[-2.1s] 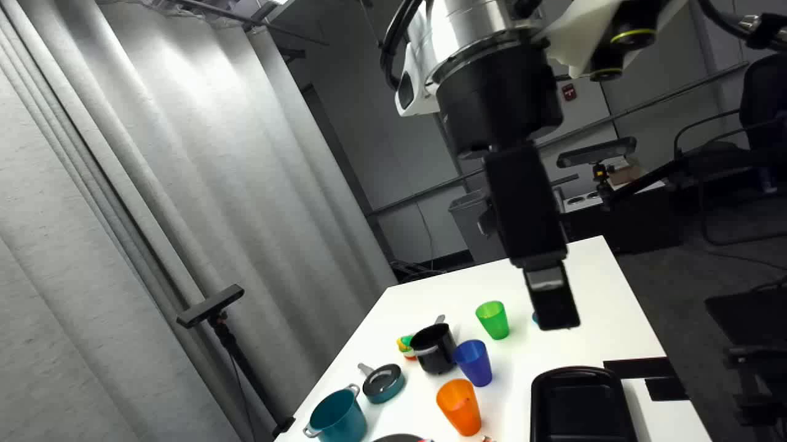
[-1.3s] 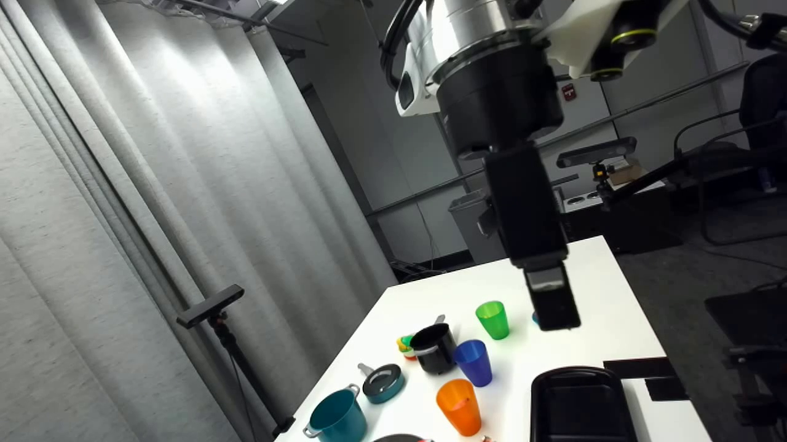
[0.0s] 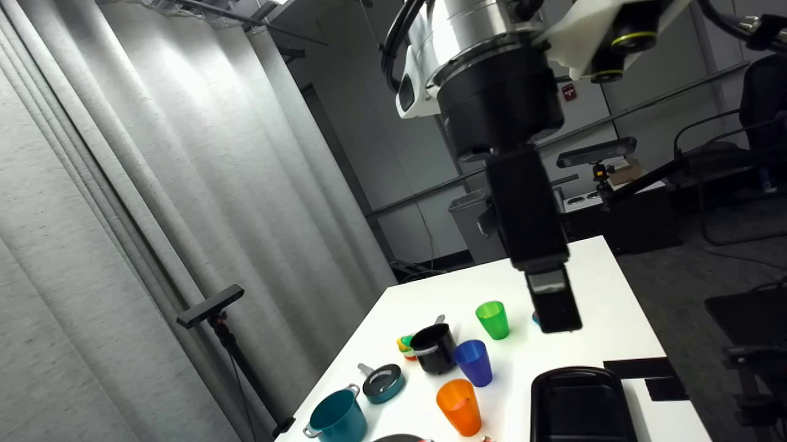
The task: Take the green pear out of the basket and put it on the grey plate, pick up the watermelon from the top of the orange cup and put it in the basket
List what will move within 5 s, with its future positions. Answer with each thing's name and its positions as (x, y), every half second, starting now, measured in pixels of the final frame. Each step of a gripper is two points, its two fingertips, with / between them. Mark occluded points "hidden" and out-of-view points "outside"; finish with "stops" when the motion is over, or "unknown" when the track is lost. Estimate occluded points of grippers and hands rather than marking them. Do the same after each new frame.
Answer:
gripper: (547, 280)/(556, 323) (558, 298)/(571, 348) (581, 324)/(607, 383) (596, 344)/(641, 406) (583, 374)/(641, 436) (562, 403)/outside (557, 419)/outside (556, 419)/outside (567, 431)/outside outside outside

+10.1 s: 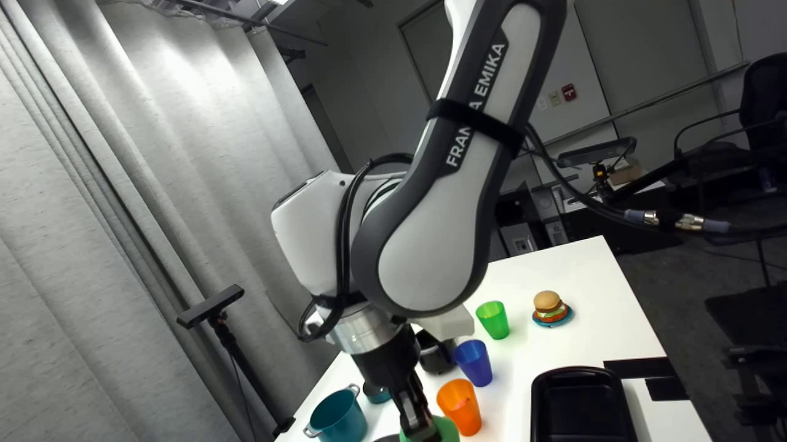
green pear: (430, 438) (427, 419) (432, 424) (433, 431) (427, 441) hidden hidden hidden hidden hidden hidden
gripper: (431, 431)/(434, 440) (419, 379)/(420, 387) (425, 390)/(427, 397) (436, 423)/(438, 431) (420, 441)/outside outside outside (389, 435)/outside (386, 423)/outside (391, 410)/outside (399, 405)/outside

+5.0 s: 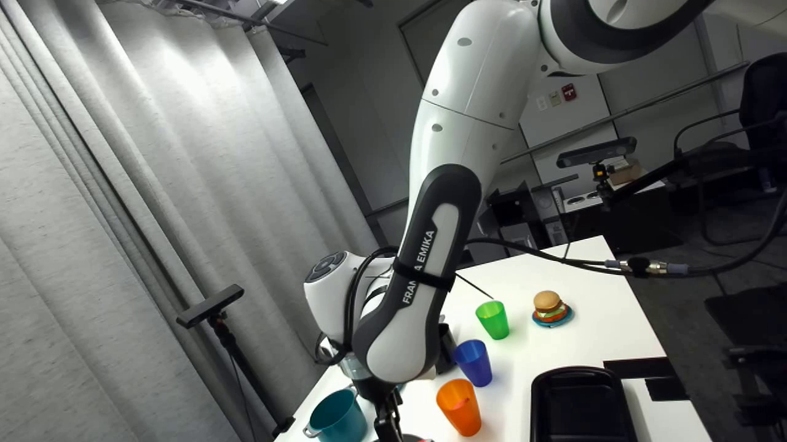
toy watermelon slice: hidden hidden hidden hidden hidden hidden hidden (396, 438) (395, 428) (395, 412) (408, 406)
gripper: (399, 405)/outside (412, 414)/outside (405, 430)/outside (402, 439)/outside outside outside outside outside (393, 430)/(394, 433) (392, 414)/(392, 417) (405, 406)/(405, 408)

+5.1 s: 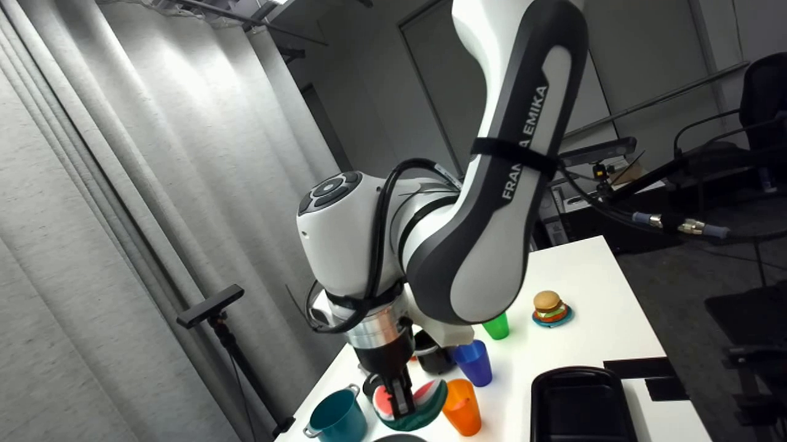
toy watermelon slice: (409, 405) (436, 417) (474, 436) hidden hidden hidden hidden hidden hidden hidden hidden
gripper: (407, 406)/(408, 409) (432, 420)/(433, 423) outside outside outside outside outside outside outside (482, 439)/outside (475, 399)/outside

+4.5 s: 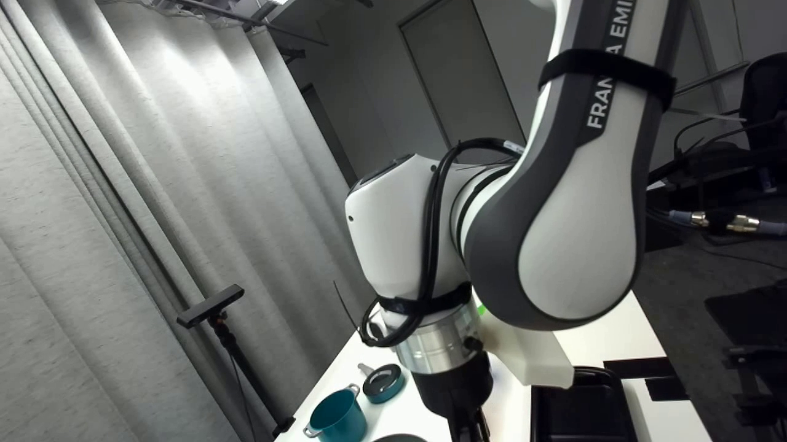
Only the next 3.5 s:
gripper: (481, 437)/outside (474, 397)/outside (474, 367)/(476, 425) (474, 343)/(473, 395) (476, 332)/(474, 383) stops

